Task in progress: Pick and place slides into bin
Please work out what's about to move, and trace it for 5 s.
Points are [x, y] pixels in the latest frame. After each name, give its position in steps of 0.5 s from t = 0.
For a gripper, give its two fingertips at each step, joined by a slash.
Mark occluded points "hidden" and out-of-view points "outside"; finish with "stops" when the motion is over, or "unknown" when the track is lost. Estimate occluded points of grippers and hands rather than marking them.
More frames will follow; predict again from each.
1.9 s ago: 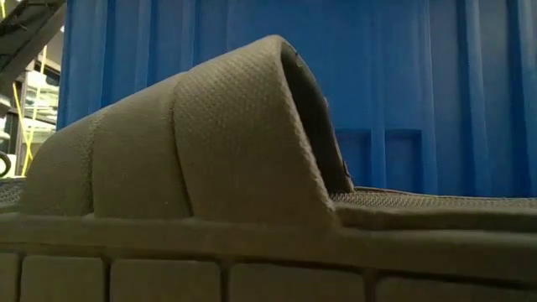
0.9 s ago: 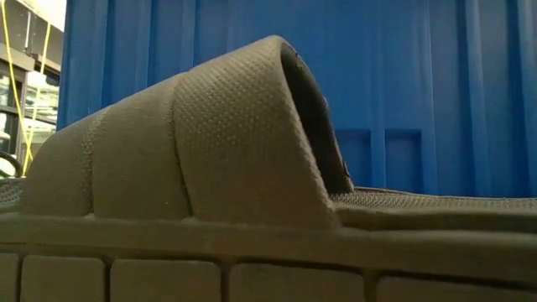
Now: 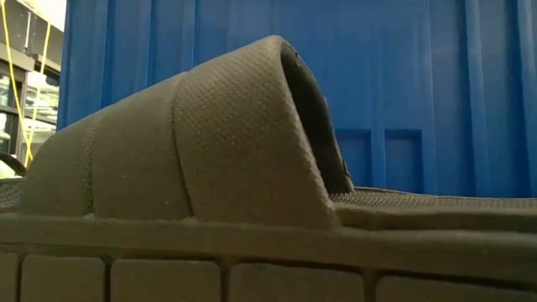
dark gray slide sandal: [274, 203] [274, 203] [274, 203] [274, 203] [274, 203] [272, 203] [267, 203] [262, 202] [261, 201] hidden hidden
black robot gripper: outside outside outside outside outside outside outside [242, 126]/[189, 0] [235, 116]/[186, 65] outside outside

